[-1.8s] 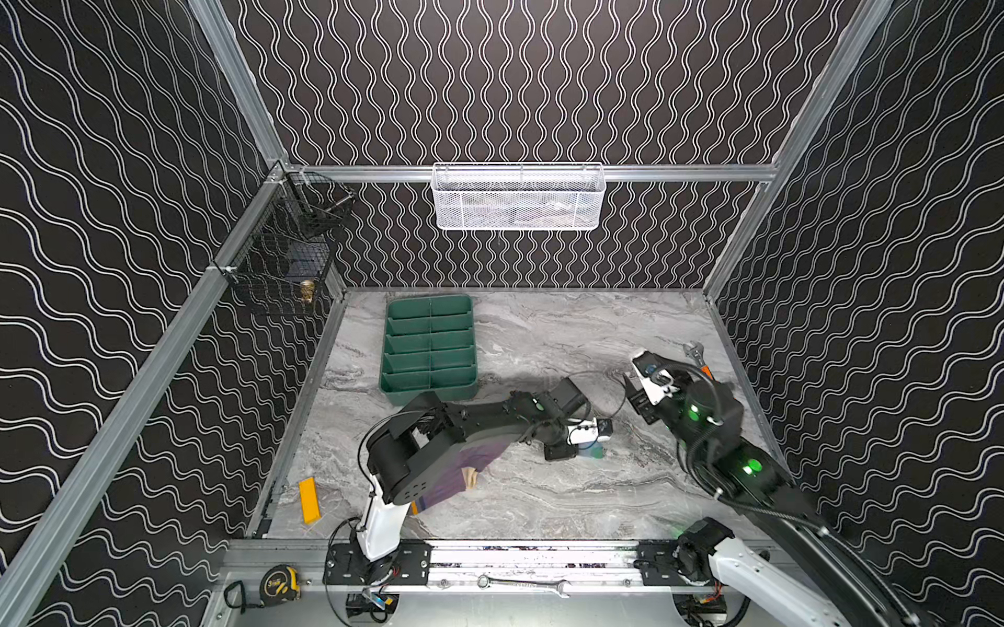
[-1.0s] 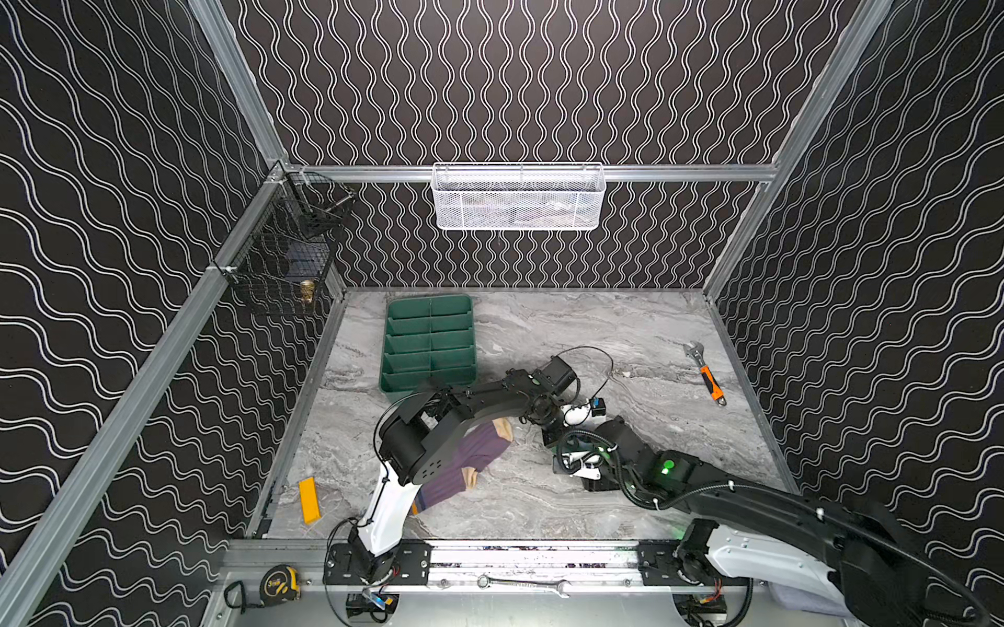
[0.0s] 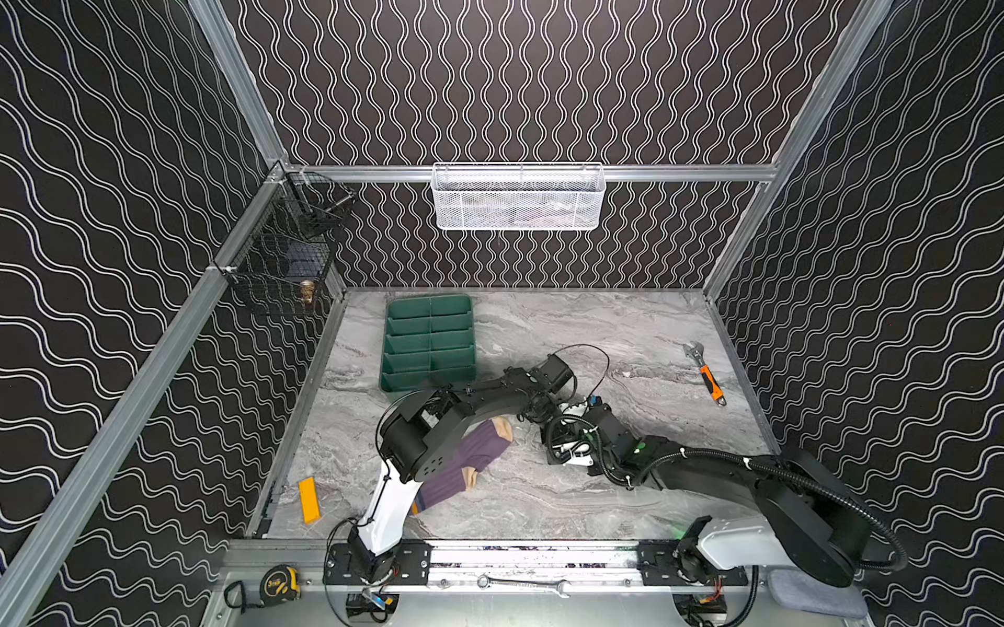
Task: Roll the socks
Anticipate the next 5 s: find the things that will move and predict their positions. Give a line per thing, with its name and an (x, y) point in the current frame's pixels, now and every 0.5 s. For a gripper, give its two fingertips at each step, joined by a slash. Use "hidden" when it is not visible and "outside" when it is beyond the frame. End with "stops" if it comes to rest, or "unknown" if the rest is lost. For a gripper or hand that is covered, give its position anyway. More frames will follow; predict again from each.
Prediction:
rolled teal sock: (566, 440) (555, 444) (553, 436) (552, 428) (552, 419) (552, 411) hidden hidden hidden (584, 400) (584, 404)
green divided tray: (430, 348) (430, 348) (430, 348) (432, 348) (437, 348) (441, 348) (468, 354) (512, 364) (555, 374) (573, 378) (574, 378)
left gripper: (562, 444)/(571, 434) (544, 456)/(559, 444) (516, 426)/(528, 408) (486, 403)/(494, 384) (453, 384)/(458, 368) (421, 365)/(421, 351) (435, 358)/(433, 343) (479, 358)/(478, 340) (523, 359)/(523, 337) (528, 352)/(533, 326) (507, 368)/(514, 339)
right gripper: (554, 451)/(565, 436) (547, 456)/(559, 439) (554, 445)/(562, 430) (556, 435)/(563, 422) (554, 427)/(561, 414) (551, 419)/(560, 406) (556, 412)/(565, 399) (565, 405)/(573, 394) (574, 399)/(582, 388) (579, 402)/(587, 391) (580, 408)/(589, 397)

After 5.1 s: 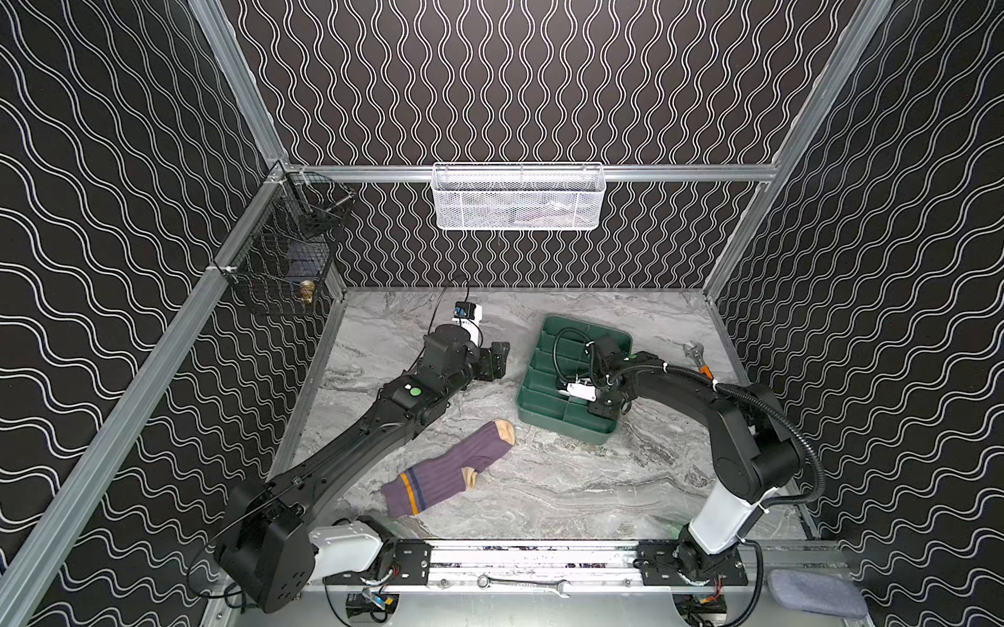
purple striped sock: (449, 469) (449, 469) (449, 469) (449, 469) (449, 469) (449, 469) (449, 469) (449, 469) (449, 469) (451, 467) (465, 457)
rolled teal sock: (584, 406) (596, 401) (596, 401) (596, 401) (596, 401) (614, 407) (648, 420) (665, 426) hidden hidden hidden
green divided tray: (574, 378) (585, 376) (585, 376) (585, 376) (585, 376) (601, 382) (636, 395) (654, 401) stops
left gripper: (502, 375)/(508, 345) (496, 370)/(500, 339) (467, 391)/(466, 356) (455, 417)/(454, 382) (453, 423)/(451, 389) (452, 426)/(450, 393) (450, 430)/(447, 396) (442, 428)/(440, 391) (437, 427)/(437, 388) (438, 434)/(440, 395) (441, 434)/(442, 395)
right gripper: (580, 409)/(590, 398) (588, 370)/(596, 351) (567, 329)/(563, 302) (525, 337)/(535, 321) (527, 356)/(536, 344) (541, 374)/(549, 361) (572, 389)/(578, 376) (567, 390)/(571, 373) (528, 408)/(529, 388) (508, 441)/(506, 427) (514, 418)/(514, 406)

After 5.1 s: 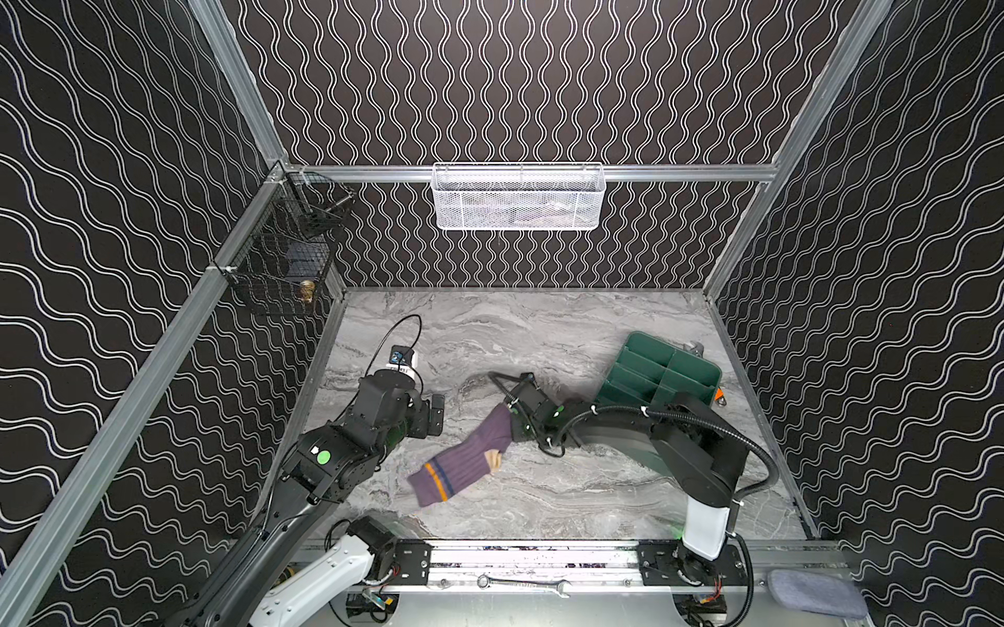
purple striped sock: (467, 456) (489, 431) (505, 415) (513, 420) (522, 425) (529, 429) stops
left gripper: (441, 434)/(442, 395) (438, 429)/(440, 391) (435, 426)/(436, 388) (453, 433)/(450, 392) (471, 440)/(464, 396) (486, 448)/(476, 404) (485, 450)/(474, 410) (483, 437)/(467, 393) (488, 434)/(470, 387) (509, 462)/(498, 421) (540, 496)/(536, 477)
right gripper: (515, 415)/(515, 403) (507, 428)/(503, 414) (500, 450)/(492, 434) (517, 464)/(515, 445) (535, 478)/(537, 455) (547, 492)/(553, 468) (529, 489)/(541, 473) (526, 484)/(539, 472) (528, 480)/(541, 469) (532, 474)/(544, 464) (532, 466)/(544, 458)

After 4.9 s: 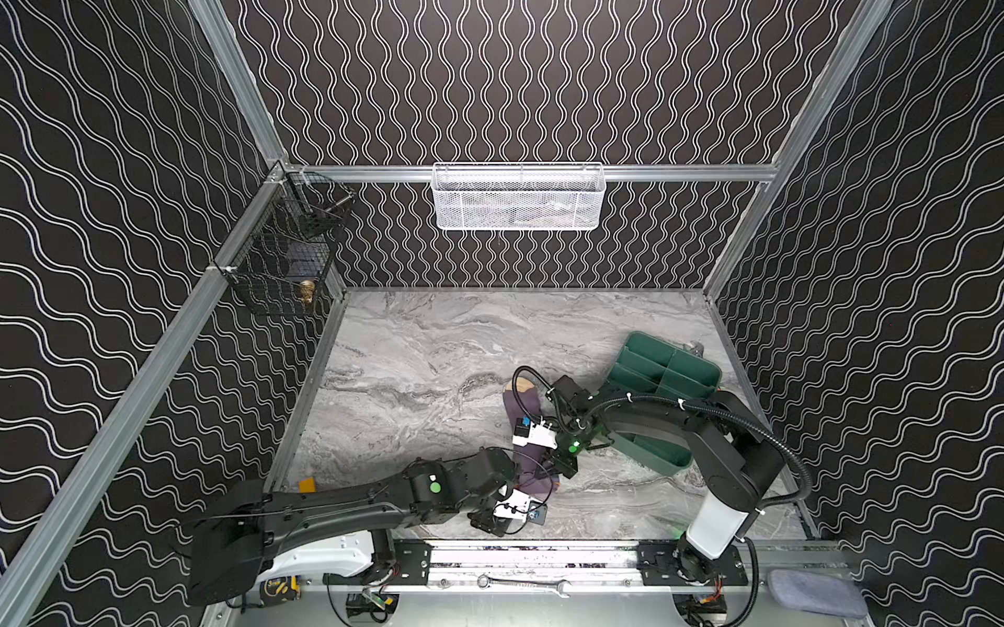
left gripper: (538, 498)/(535, 478) (547, 486)/(542, 472) (545, 481)/(541, 472) (539, 479)/(538, 470) (519, 473)/(529, 466) (518, 475)/(530, 466) (517, 475)/(530, 465) (510, 468)/(524, 458) (493, 443)/(494, 420) (491, 442)/(478, 406) (527, 500)/(527, 476)
right gripper: (532, 466)/(544, 458) (532, 466)/(544, 458) (535, 465)/(547, 456) (555, 450)/(561, 434) (596, 409)/(583, 379) (546, 478)/(552, 456) (524, 481)/(532, 459) (517, 476)/(528, 461) (517, 479)/(528, 467) (521, 482)/(533, 473) (520, 473)/(533, 466)

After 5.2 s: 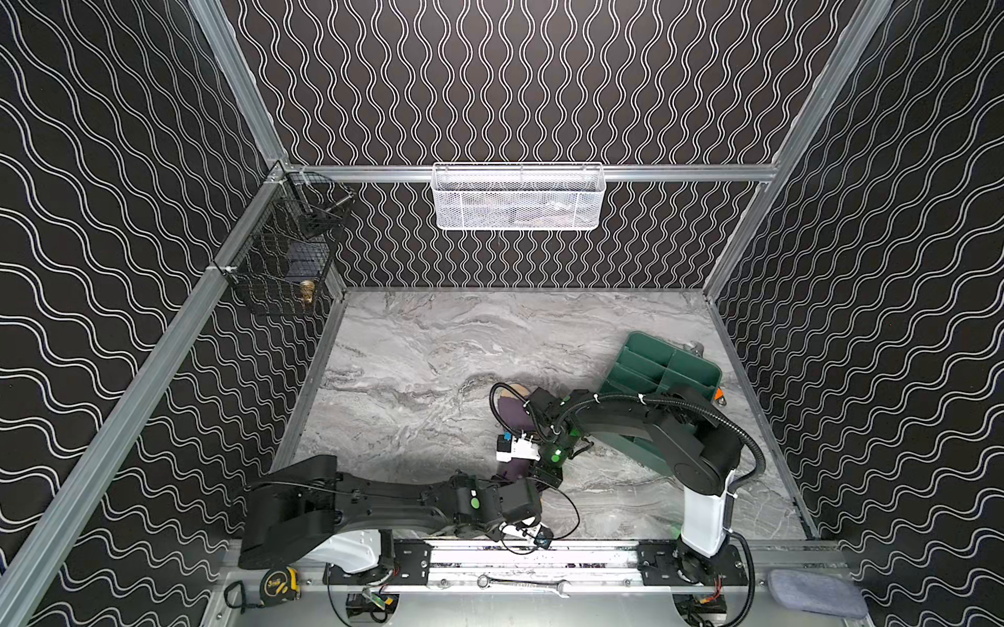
purple striped sock: (519, 442) (519, 442) (522, 442) (525, 448) (525, 450) (522, 451) (511, 451) (503, 459) (502, 461) (502, 458) (498, 449)
left gripper: (533, 505)/(532, 486) (535, 500)/(533, 487) (525, 500)/(530, 489) (520, 493)/(529, 485) (520, 492)/(530, 486) (517, 491)/(527, 485) (503, 462)/(518, 451) (473, 435)/(463, 398) (509, 493)/(508, 469) (518, 505)/(520, 492) (519, 502)/(521, 491)
right gripper: (519, 472)/(532, 466) (521, 472)/(533, 466) (550, 439)/(547, 420) (573, 447)/(562, 427) (541, 484)/(547, 467) (512, 495)/(525, 481) (507, 491)/(519, 481) (505, 491)/(518, 482) (505, 481)/(518, 474) (505, 478)/(518, 472) (521, 469)/(532, 459)

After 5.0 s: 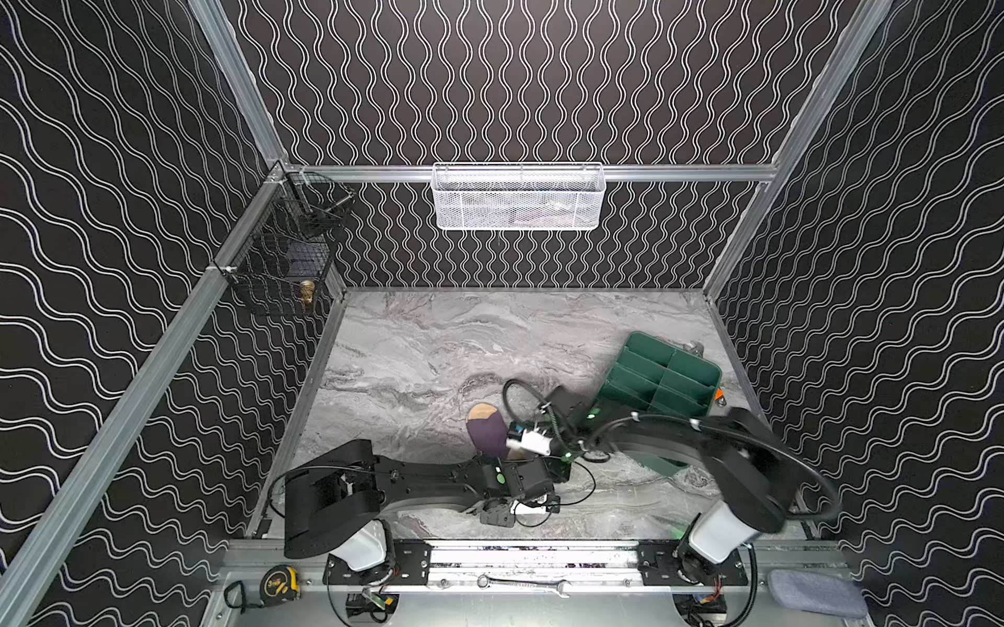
purple striped sock: (497, 448) (505, 453) (512, 458) (517, 461) (517, 461) (514, 460) (512, 454) stops
left gripper: (519, 502)/(521, 491) (514, 492)/(522, 482) (511, 486)/(522, 477) (511, 486)/(522, 478) (509, 484)/(520, 476) (505, 471)/(516, 465) (499, 448)/(510, 442) (512, 433)/(523, 424) (506, 409)/(523, 392) (494, 434)/(506, 407) (493, 473)/(496, 440)
right gripper: (522, 469)/(533, 458) (562, 458)/(557, 441) (572, 460)/(564, 441) (538, 483)/(546, 465) (517, 487)/(528, 473) (511, 481)/(521, 469) stops

